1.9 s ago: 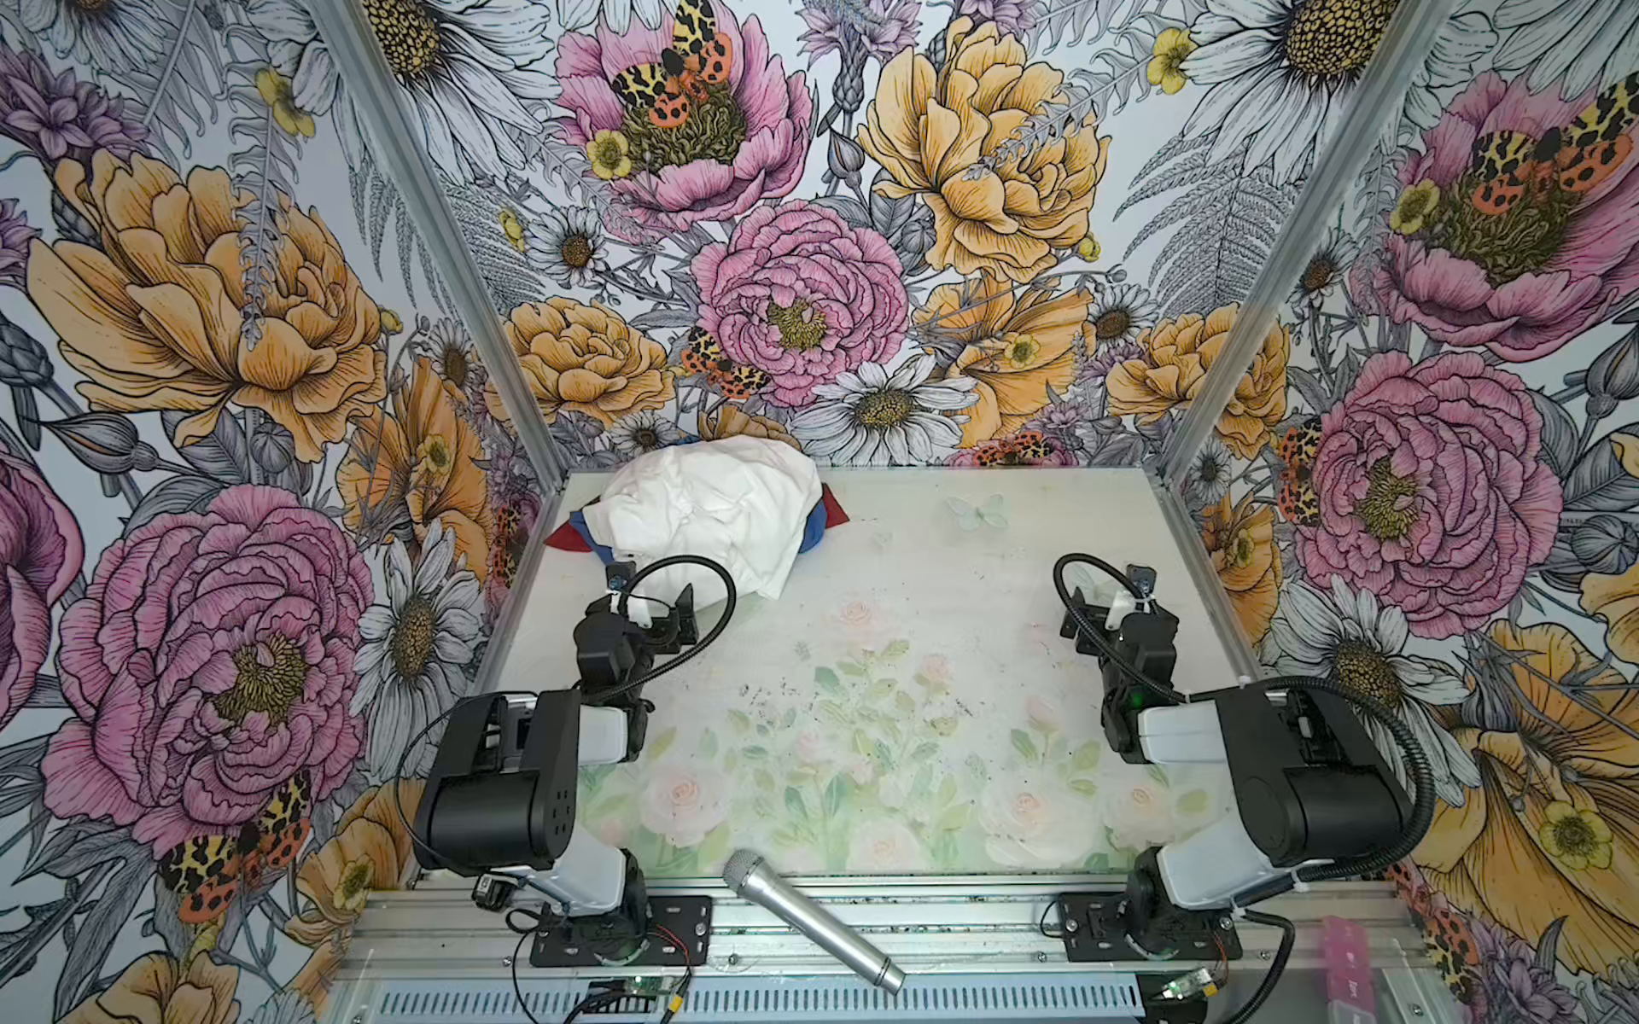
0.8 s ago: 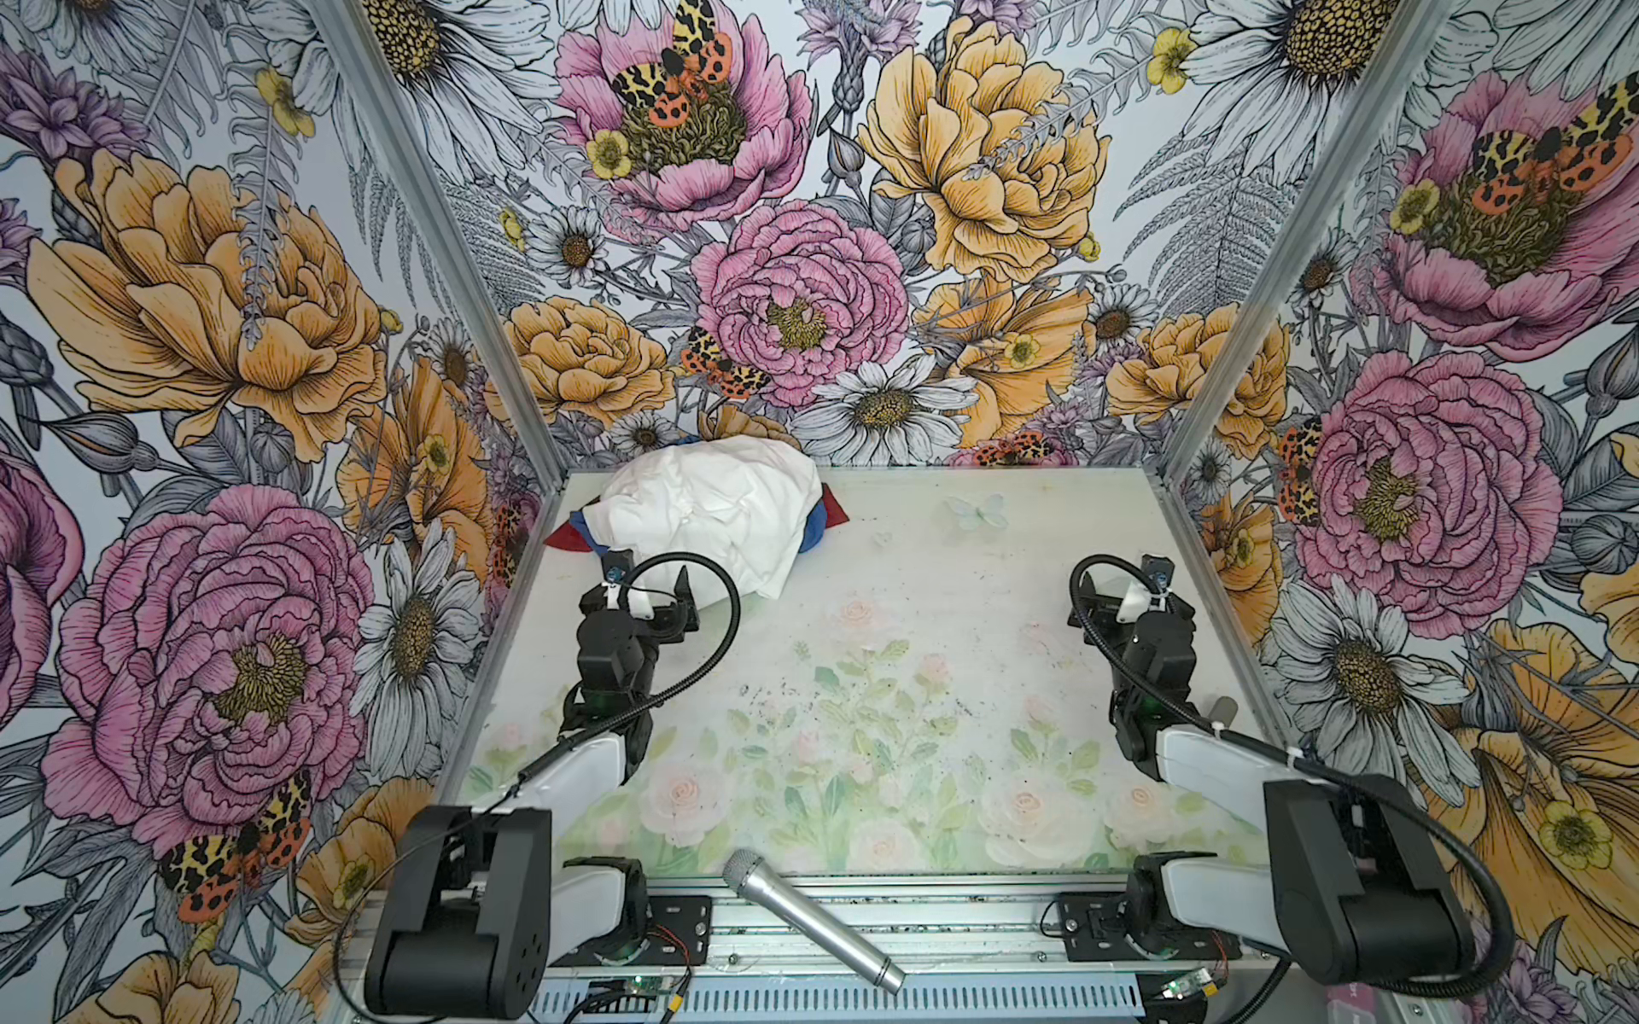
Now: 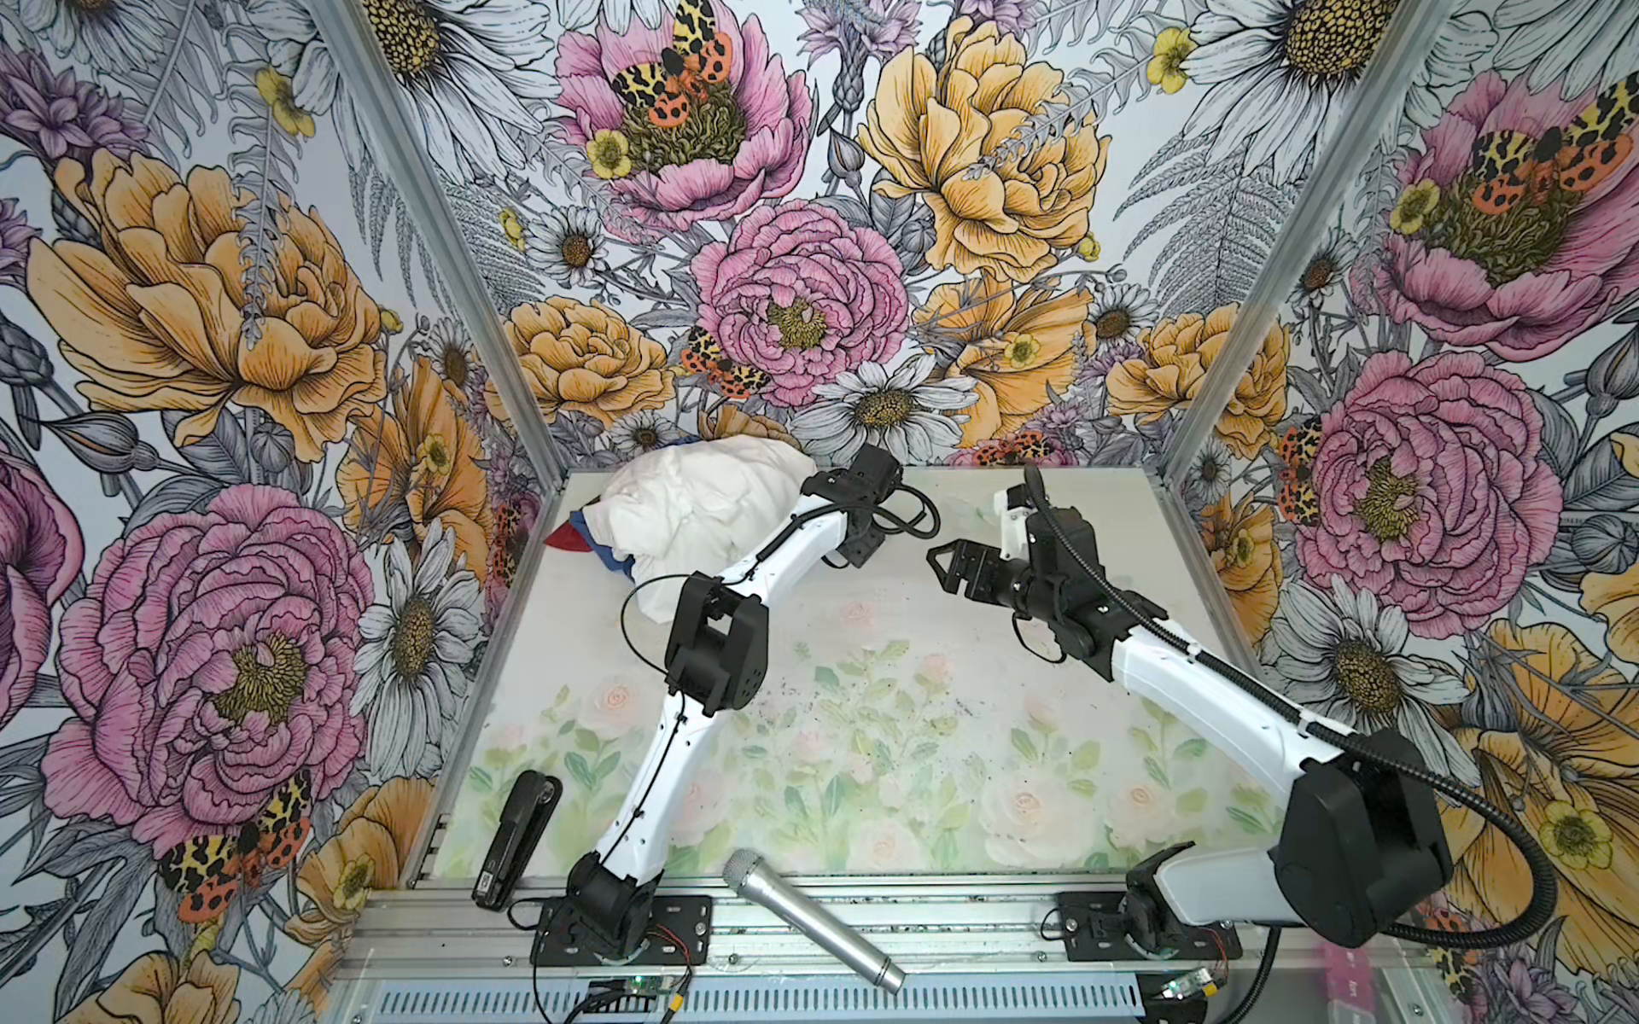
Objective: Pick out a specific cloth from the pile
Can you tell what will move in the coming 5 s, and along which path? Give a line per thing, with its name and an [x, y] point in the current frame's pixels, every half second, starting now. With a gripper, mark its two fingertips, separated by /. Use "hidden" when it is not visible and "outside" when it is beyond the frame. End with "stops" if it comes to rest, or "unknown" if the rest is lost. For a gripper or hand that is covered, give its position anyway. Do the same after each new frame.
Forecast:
red cloth: [697, 520] [697, 520] [693, 520] [690, 520] [686, 520] [684, 520] [684, 516] [696, 498] [692, 470] [858, 468] [835, 553]
blue cloth: [702, 525] [702, 525] [698, 526] [695, 527] [691, 529] [689, 530] [689, 526] [677, 496] [626, 510] [603, 512] [602, 512]
white cloth: [704, 515] [704, 515] [700, 516] [696, 517] [690, 517] [686, 517] [684, 515] [647, 517] [590, 531] [553, 585] [551, 589]
robot's left gripper: [829, 523]/[858, 548] [825, 510]/[848, 531] [832, 511]/[854, 533] [825, 513]/[848, 525] [808, 525]/[834, 533] [815, 532]/[820, 534] [810, 505]/[812, 506] [746, 386]/[747, 386] [718, 223]/[720, 223] [962, 286]/[964, 287] [846, 528]/[859, 531]
robot's right gripper: [928, 556]/[973, 568] [897, 556]/[942, 562] [896, 564]/[941, 564] [896, 568]/[941, 566] [893, 576]/[938, 574] [892, 582]/[937, 579] [894, 580]/[937, 578] [899, 577]/[943, 575] [921, 574]/[969, 575] [990, 568]/[1041, 576] [960, 582]/[1013, 587]

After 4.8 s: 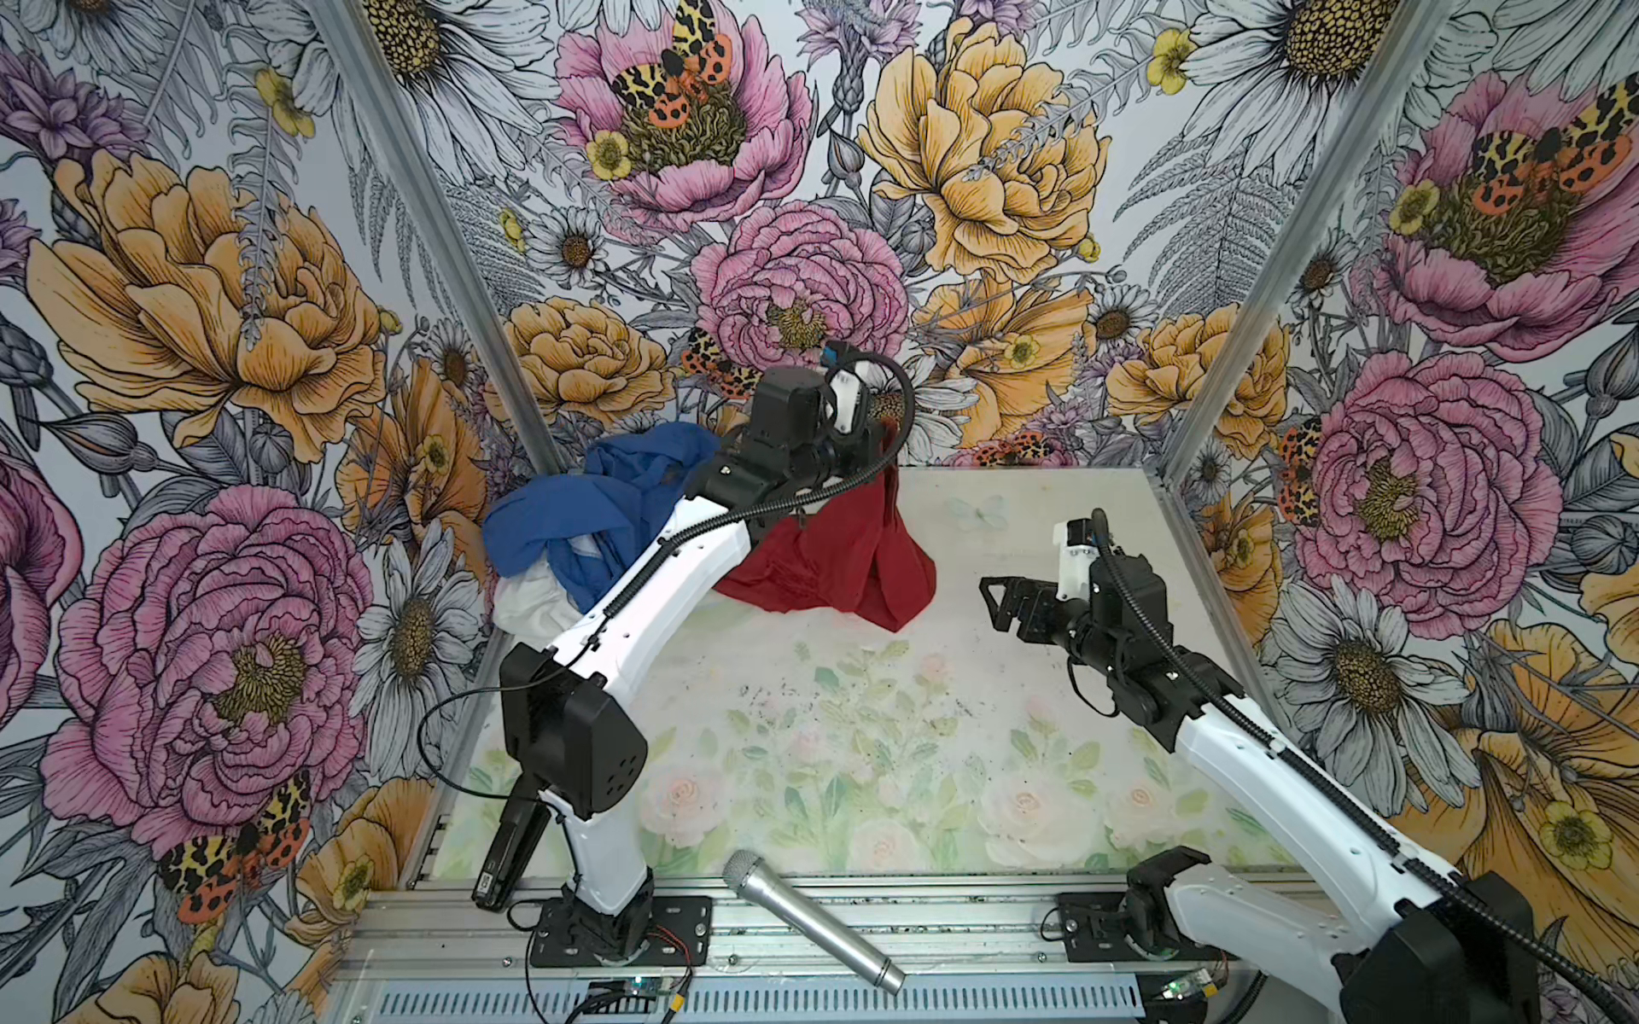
red cloth: [835, 545] [835, 569] [835, 579] [838, 573] [956, 460] [1002, 482] [1003, 572] [1039, 587] [1020, 604] stops
robot's left gripper: [885, 430]/[887, 430] [729, 599]/[801, 603] [710, 616]/[783, 616] [713, 608]/[784, 607] [720, 457]/[792, 471] [758, 510]/[816, 547] [756, 498]/[815, 537] [772, 503]/[829, 545] stops
robot's right gripper: [981, 583]/[1034, 591] [910, 553]/[960, 553] [876, 554]/[921, 556] [895, 559]/[896, 559] [976, 340]/[978, 340] [1074, 294]/[1077, 294] [1036, 489]/[1039, 489] [1102, 486]/[1105, 486] [985, 549]/[987, 549] [980, 608]/[1032, 599] [965, 630]/[1014, 610]

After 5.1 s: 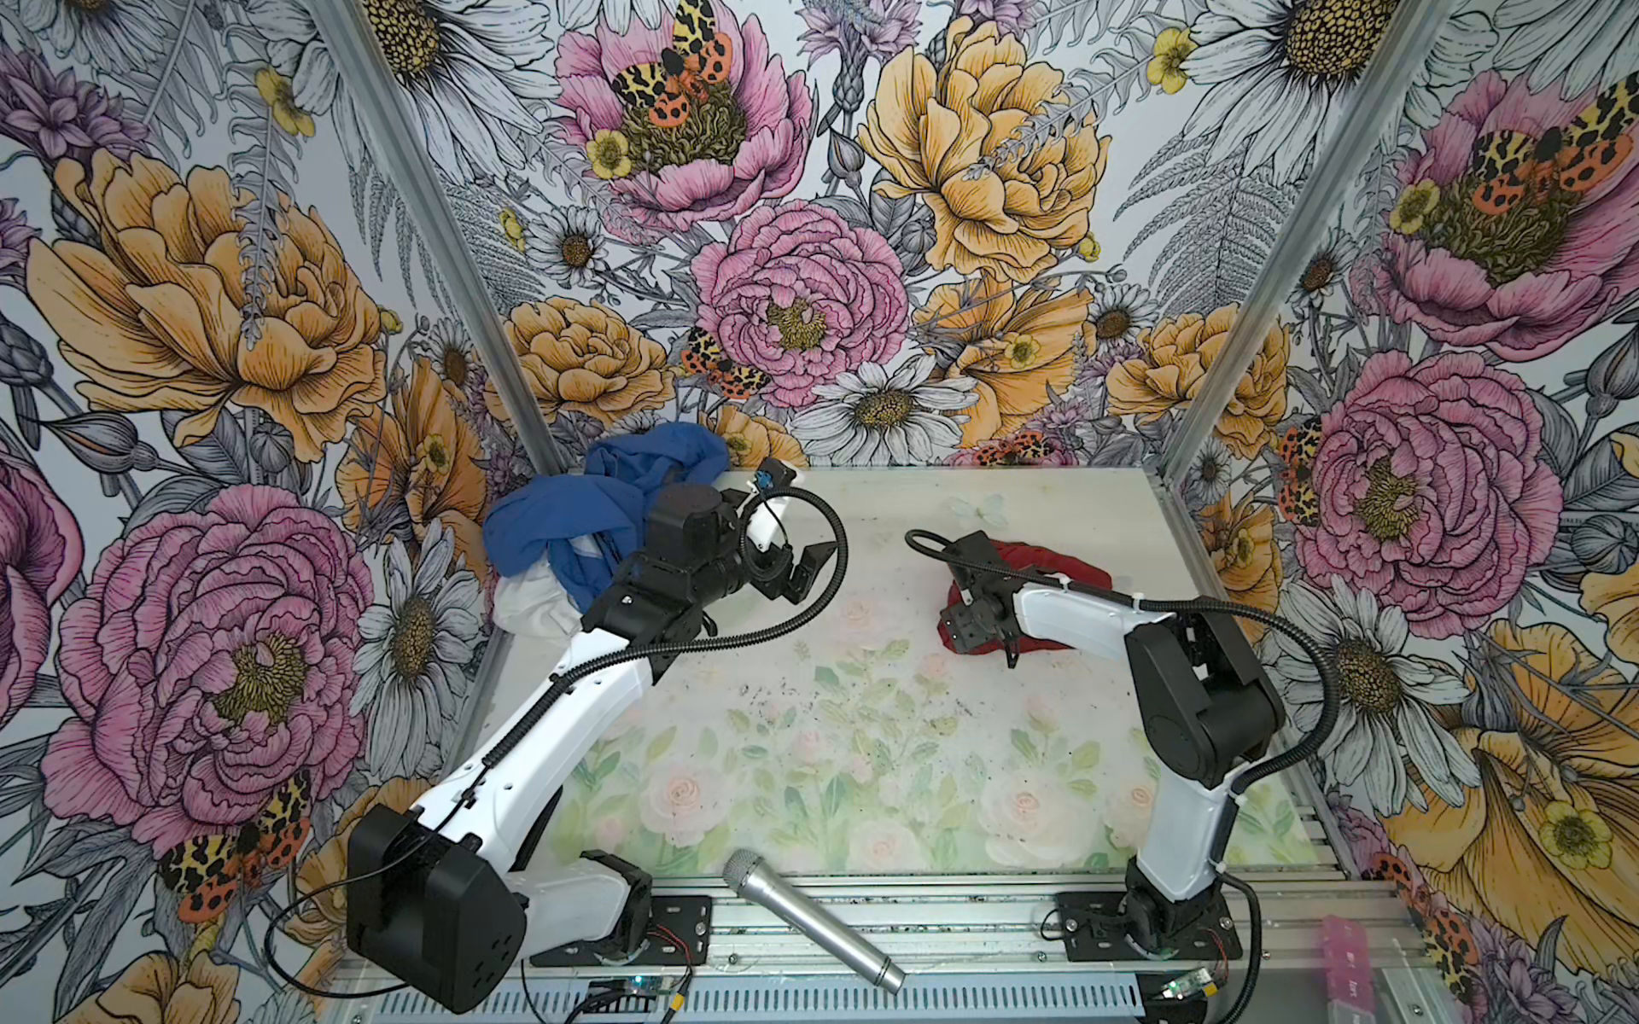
red cloth: [1019, 599] [1021, 601] [1032, 591] [1045, 585] [1059, 585] stops
robot's left gripper: [777, 504]/[834, 546] [752, 495]/[812, 532] [741, 493]/[801, 526] stops
robot's right gripper: [963, 628]/[1011, 608] [974, 619]/[982, 615] [984, 583]/[986, 584] [1042, 561]/[1044, 563] [1067, 581]/[1068, 582] [1098, 569]/[1130, 587] [1035, 537]/[1085, 534] [1032, 579]/[1073, 548] [1053, 566]/[1097, 537] [1032, 590]/[1070, 579] [1057, 567]/[1062, 567]

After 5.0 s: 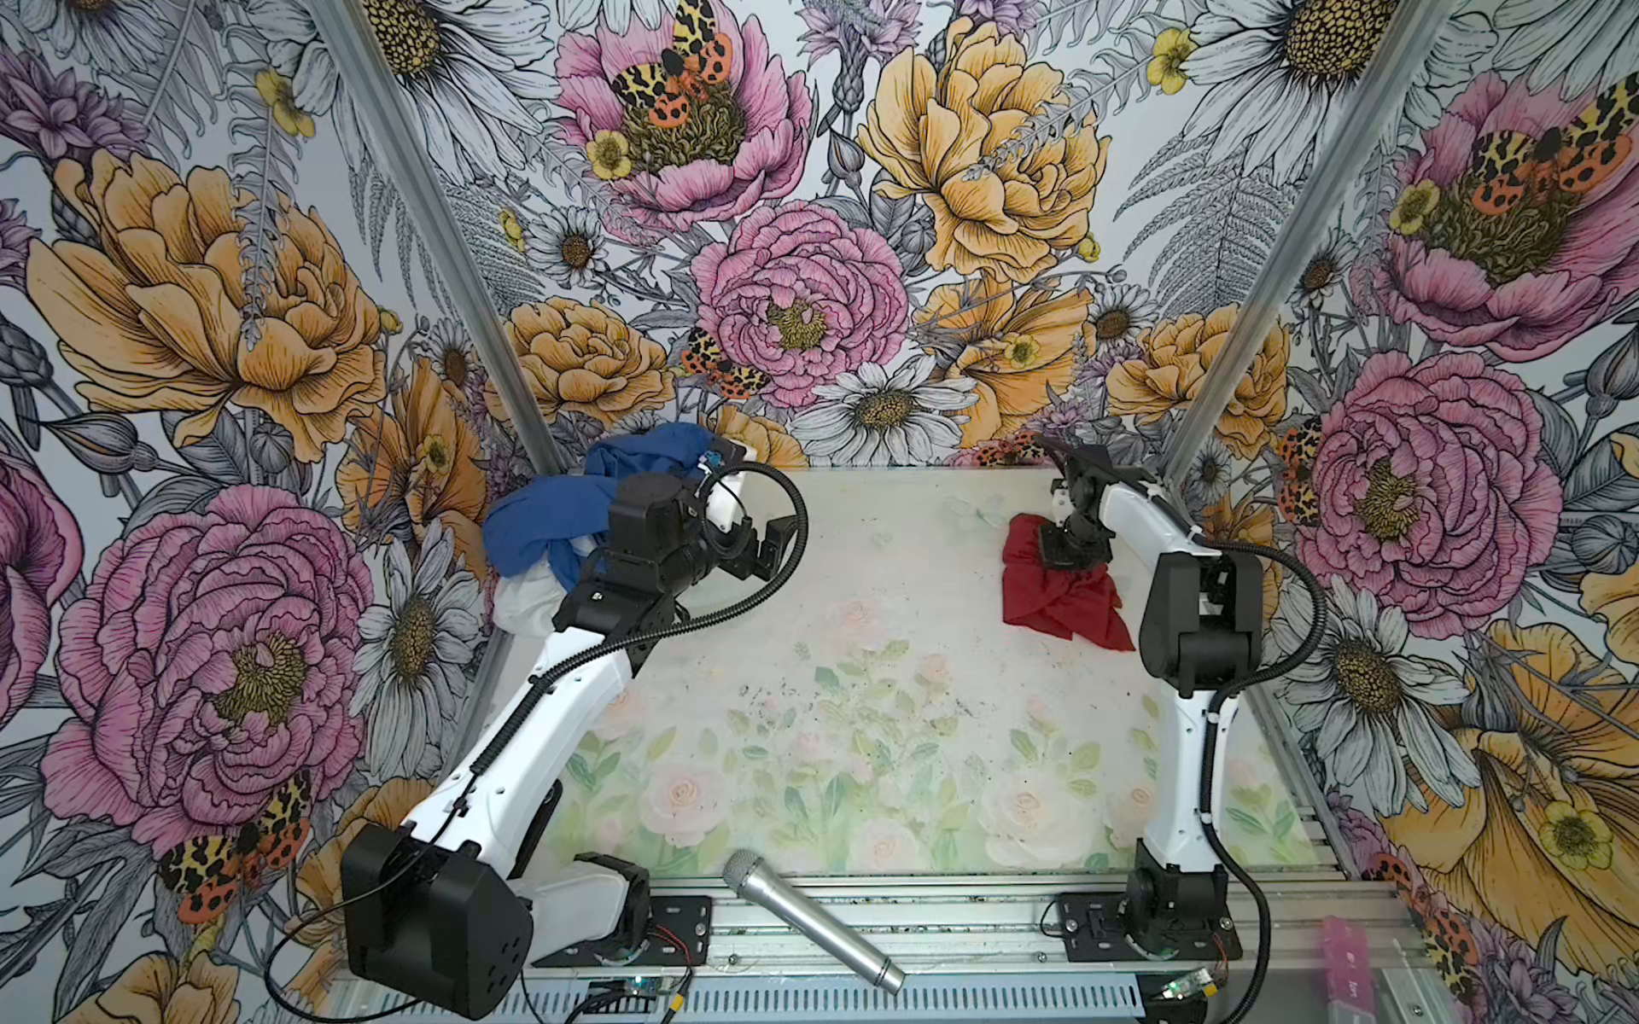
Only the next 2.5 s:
red cloth: [1060, 581] [1081, 562] [1096, 546] stops
robot's left gripper: [736, 488]/[797, 520] [735, 488]/[797, 519] [724, 483]/[787, 514] [700, 476]/[767, 500] [613, 632]/[681, 625] [607, 611]/[673, 599]
robot's right gripper: [1057, 567]/[1062, 568] [1091, 531]/[1104, 533] [1066, 496]/[1124, 504] [1087, 473]/[1156, 482] [1079, 655]/[1145, 666] [1084, 612]/[1148, 625]

